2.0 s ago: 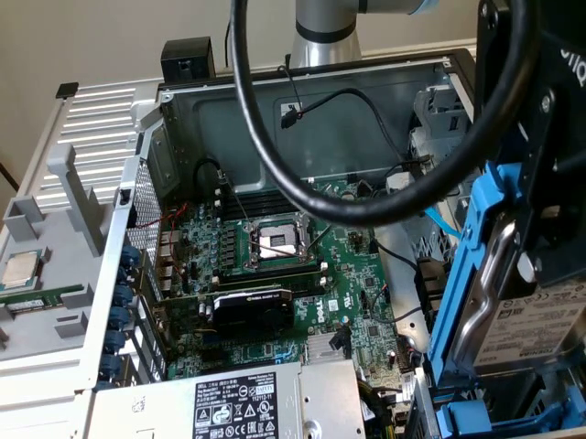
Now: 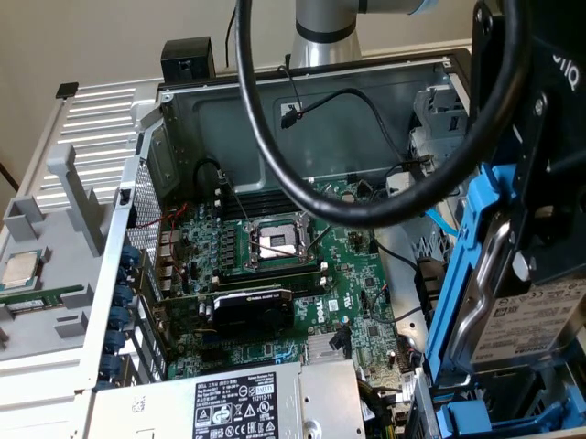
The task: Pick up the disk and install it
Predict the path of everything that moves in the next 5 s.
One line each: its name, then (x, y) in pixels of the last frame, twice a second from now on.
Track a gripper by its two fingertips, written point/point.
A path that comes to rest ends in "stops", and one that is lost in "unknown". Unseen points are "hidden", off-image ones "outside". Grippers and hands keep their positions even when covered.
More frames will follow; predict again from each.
hard disk in blue caddy: (524, 278) (522, 279) (520, 281) (520, 284) (520, 287) (519, 289) (518, 291) stops
black two-finger gripper: (544, 282)/(532, 258) (542, 283)/(530, 259) (540, 286)/(528, 262) (540, 290)/(528, 266) (540, 294)/(528, 270) (538, 296)/(527, 273) (537, 299)/(526, 275) (535, 300)/(524, 276) (534, 300)/(523, 276) (533, 302)/(522, 278) (534, 306)/(523, 282)

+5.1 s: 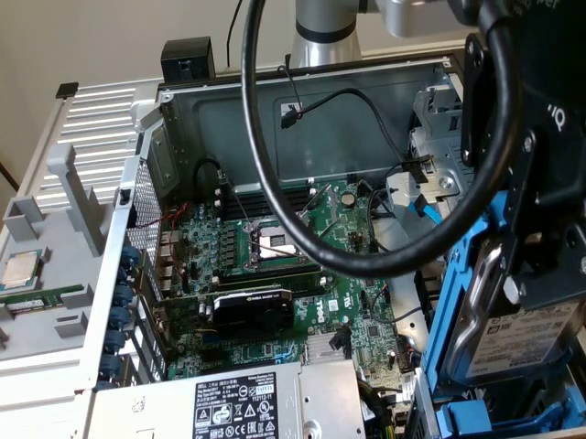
black two-finger gripper: (535, 306)/(524, 283) (535, 306)/(524, 282) (535, 305)/(524, 282) (533, 305)/(522, 283) (532, 308)/(521, 285) (530, 311)/(519, 288) (529, 314)/(518, 291) (528, 316)/(518, 293) (527, 318)/(517, 295) stops

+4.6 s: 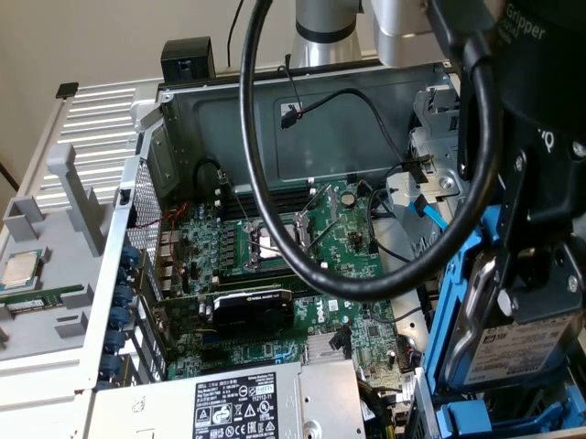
hard disk in blue caddy: (513, 306) (513, 306) (513, 306) (512, 307) (511, 308) (511, 309) (511, 311) (510, 313) (509, 315) (504, 333) (494, 362)
black two-finger gripper: (526, 320)/(516, 297) (526, 320)/(516, 297) (526, 320)/(516, 297) (526, 321)/(516, 299) (525, 322)/(515, 300) (524, 324)/(514, 302) (523, 326)/(513, 304) (522, 328)/(512, 306) (521, 329)/(510, 308) (515, 336)/(501, 301) (507, 345)/(485, 289)

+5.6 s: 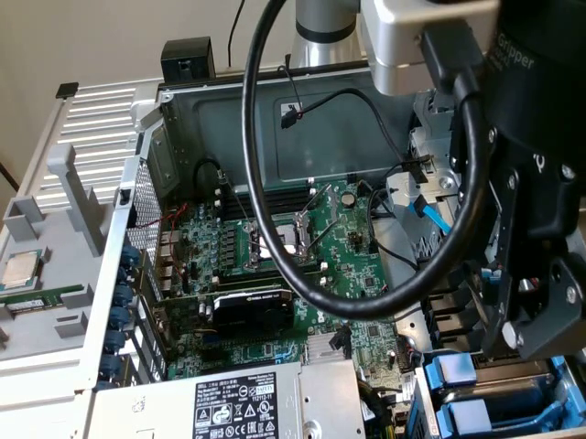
black two-finger gripper: (497, 356)/(466, 273) (497, 356)/(466, 273) (497, 356)/(466, 273) (497, 356)/(466, 273) (497, 356)/(466, 273) (498, 354)/(467, 272) (505, 334)/(473, 249) (511, 309)/(479, 222) (520, 284)/(486, 199) (526, 268)/(492, 183) (530, 261)/(499, 176)

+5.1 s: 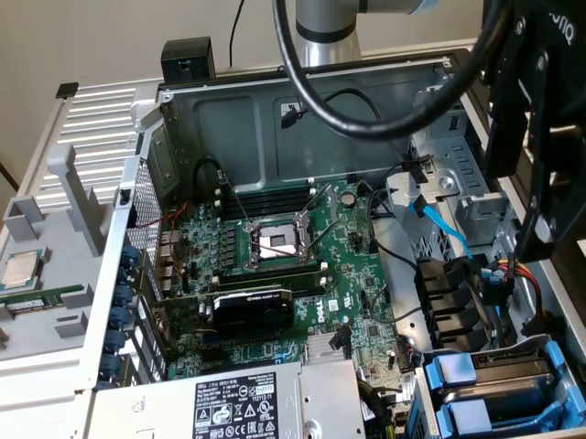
black two-finger gripper: (531, 260)/(500, 175) (536, 261)/(504, 172) (541, 263)/(507, 170) (545, 265)/(511, 168) (550, 266)/(515, 166) (556, 273)/(521, 171) (560, 284)/(526, 182) (561, 294)/(530, 193) (559, 305)/(532, 205) (554, 317)/(534, 216) (550, 321)/(532, 222)

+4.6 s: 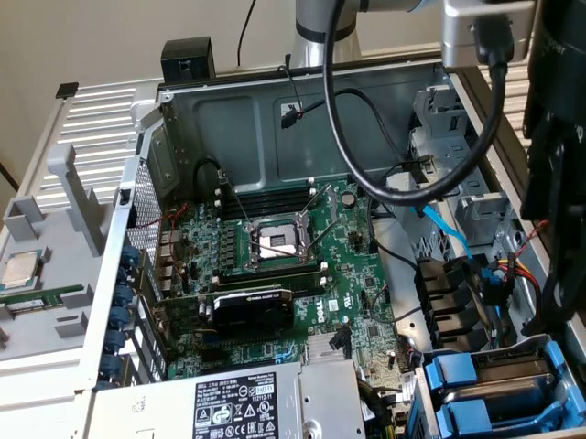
black two-finger gripper: (553, 319)/(534, 219) (549, 321)/(531, 223) (544, 322)/(528, 226) (538, 321)/(526, 228) (533, 320)/(521, 231) (527, 319)/(517, 235) (521, 318)/(513, 239) (516, 317)/(509, 243) (513, 316)/(507, 244) stops

